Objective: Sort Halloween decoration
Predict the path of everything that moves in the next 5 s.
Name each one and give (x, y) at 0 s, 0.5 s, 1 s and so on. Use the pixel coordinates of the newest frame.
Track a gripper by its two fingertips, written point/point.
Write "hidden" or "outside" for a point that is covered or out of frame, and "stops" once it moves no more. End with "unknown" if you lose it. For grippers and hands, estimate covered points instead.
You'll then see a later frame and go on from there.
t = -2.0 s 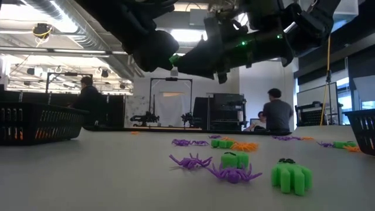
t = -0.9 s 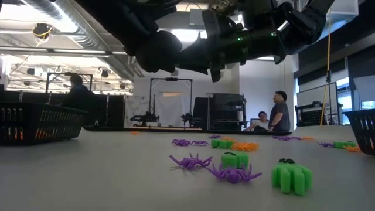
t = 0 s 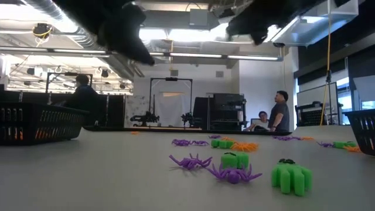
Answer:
green toy spider: hidden (314, 30) (364, 68) hidden hidden hidden hidden hidden hidden hidden hidden
orange toy spider: (135, 133) (135, 133) (135, 133) (135, 133) (135, 133) (135, 133) (135, 133) (135, 133) (138, 128) (141, 103) (140, 75)
robot's left gripper: (148, 62)/(153, 64) (170, 29)/(171, 17) (174, 37)/(176, 28) (175, 44)/(178, 35) (173, 57)/(178, 50) (146, 97)/(152, 97) (132, 125)/(138, 125) (130, 133)/(136, 134) (135, 133)/(135, 133) (153, 108)/(153, 108) (111, 57)/(111, 57)
robot's right gripper: (228, 29)/(228, 30) (315, 28)/(313, 30) (372, 73)/(368, 75) outside (305, 83)/(299, 88) (249, 54)/(250, 56) (248, 52)/(248, 55) (248, 50)/(247, 53) stops

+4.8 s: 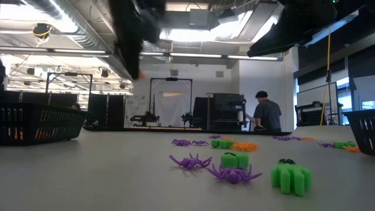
purple toy spider: (326, 144) (326, 144) (326, 144) (326, 144) (326, 144) (326, 144) (326, 144) (326, 144) (314, 144) (301, 144) (297, 144)
robot's left gripper: (136, 79)/(136, 79) (55, 56)/(55, 56) (40, 74)/(36, 70) (104, 6)/(102, 1) (101, 7)/(99, 4) stops
robot's right gripper: (251, 51)/(248, 55) (249, 47)/(247, 52) (246, 41)/(244, 47) (247, 42)/(245, 48) (247, 43)/(245, 49) (252, 56)/(253, 61) (315, 113)/(315, 115) (322, 146)/(327, 147) (315, 146)/(315, 146) (268, 97)/(268, 97) (244, 91)/(245, 94)

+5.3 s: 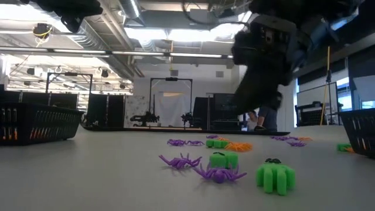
green toy spider: (217, 144) (217, 144) (213, 143) (213, 142) (214, 142) (205, 110) (232, 52) (346, 29) hidden hidden hidden
orange toy spider: (223, 140) (223, 140) hidden hidden hidden (210, 143) (195, 144) stops
robot's right gripper: (233, 104)/(235, 114) (212, 130)/(213, 133) (209, 143)/(212, 142) (206, 138)/(209, 135) (206, 147)/(209, 145) (193, 120)/(193, 120) (213, 49)/(213, 50) (356, 19)/(354, 22) outside (347, 72)/(346, 74) (338, 108)/(337, 111)

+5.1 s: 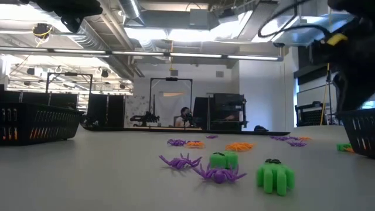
green toy spider: (347, 147) (347, 147) (336, 139) (311, 119) (322, 87) hidden hidden hidden hidden hidden hidden
orange toy spider: (355, 149) (355, 149) (356, 149) (357, 149) (357, 149) (357, 149) (357, 149) (358, 149) (359, 150) (355, 148) (316, 127)
black plastic basket: (360, 133) (360, 133) (360, 133) (360, 133) (360, 133) (360, 133) (360, 133) (362, 132) (369, 130) stops
robot's right gripper: (344, 118)/(340, 120) (358, 145)/(347, 143) (349, 156)/(343, 153) (322, 123)/(321, 122) outside outside (357, 98)/(353, 101) (345, 126)/(340, 127) (357, 145)/(348, 144) (367, 160)/(363, 159) (327, 137)/(327, 137)

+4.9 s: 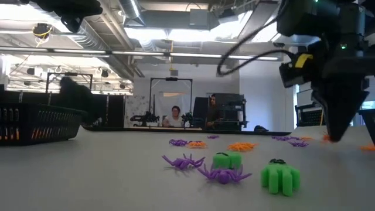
orange toy spider: (332, 138) (252, 83) (208, 35) (183, 23) (173, 19) (170, 19) (170, 22) (171, 27) (157, 43) (66, 98) hidden
robot's left gripper: (101, 9)/(98, 5) (101, 9)/(98, 5) (101, 9)/(98, 5) outside (134, 9)/(132, 4) (160, 22)/(159, 17) (172, 18)/(171, 12) (177, 20)/(177, 19) (161, 41)/(161, 41) (70, 95)/(70, 95) (69, 94)/(69, 93)
robot's right gripper: (336, 142)/(335, 142) (254, 93)/(254, 93) (210, 40)/(210, 40) (184, 31)/(184, 31) (173, 21)/(173, 21) (173, 22)/(173, 23) (173, 24)/(173, 24) (174, 29)/(174, 30) (175, 40)/(177, 45) (177, 46)/(181, 57) (177, 48)/(182, 58)

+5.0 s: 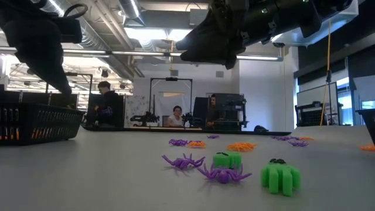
orange toy spider: (369, 148) (369, 148) (369, 148) (370, 147) (338, 137) (278, 91) (236, 50) (208, 22) (204, 11) (199, 1) (186, 17)
robot's left gripper: (69, 94)/(69, 93) (76, 89)/(77, 88) outside outside outside outside (163, 9)/(163, 4) (177, 13)/(178, 9) (177, 15)/(178, 10) (177, 12)/(178, 7) (177, 11)/(177, 6)
robot's right gripper: (177, 48)/(182, 58) (236, 75)/(239, 83) (353, 116)/(354, 117) outside (347, 142)/(347, 142) (282, 97)/(282, 97) (216, 35)/(216, 35) (206, 35)/(206, 35) (204, 30)/(204, 30) (199, 9)/(199, 9) (188, 24)/(188, 24)

